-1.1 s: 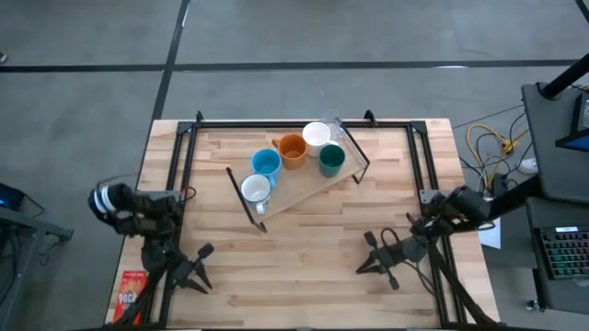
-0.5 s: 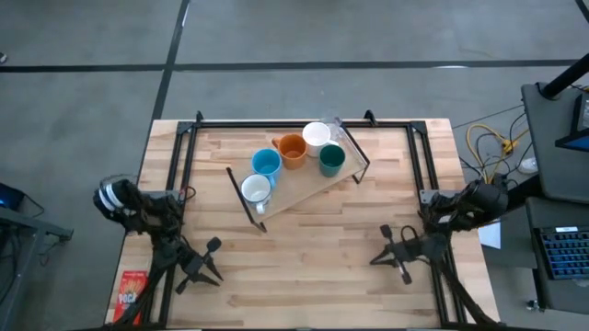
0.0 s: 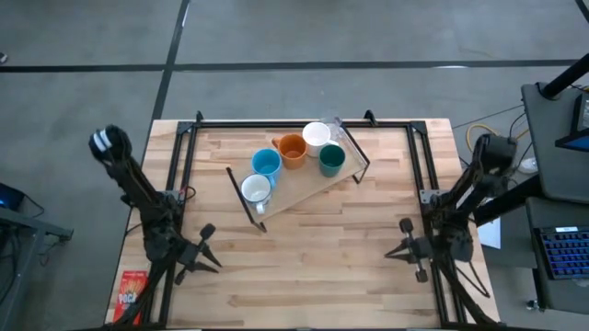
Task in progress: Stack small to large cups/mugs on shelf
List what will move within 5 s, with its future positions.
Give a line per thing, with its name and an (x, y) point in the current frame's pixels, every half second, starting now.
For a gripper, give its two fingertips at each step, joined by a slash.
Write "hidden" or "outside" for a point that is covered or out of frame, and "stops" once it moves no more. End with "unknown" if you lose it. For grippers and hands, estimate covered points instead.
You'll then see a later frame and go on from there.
robot's left gripper: (221, 268)/(219, 272) (223, 254)/(223, 255) (228, 234)/(227, 234) (236, 212)/(235, 212) (236, 205)/(236, 205) (238, 198)/(238, 198) (238, 194)/(238, 195) (239, 195)/(239, 196) (240, 191)/(240, 191) (241, 191)/(241, 191) (239, 187)/(239, 187)
robot's right gripper: (384, 257)/(384, 257) (385, 253)/(385, 253) (372, 220)/(372, 220) (371, 197)/(371, 197) (374, 193)/(374, 193) (372, 187)/(372, 187) (373, 178)/(373, 178) stops

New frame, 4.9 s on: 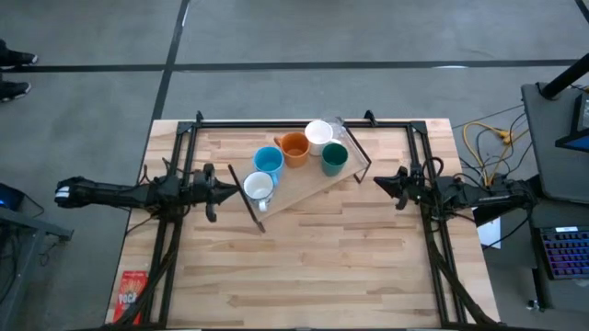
robot's left gripper: (239, 187)/(239, 187) (239, 186)/(239, 186) (239, 186)/(239, 186) (239, 186)/(239, 186) (239, 185)/(239, 185) (237, 182)/(236, 182) (236, 182)/(236, 182) (228, 173)/(228, 173) (212, 159)/(212, 159) (216, 155)/(216, 155) (237, 219)/(237, 219)

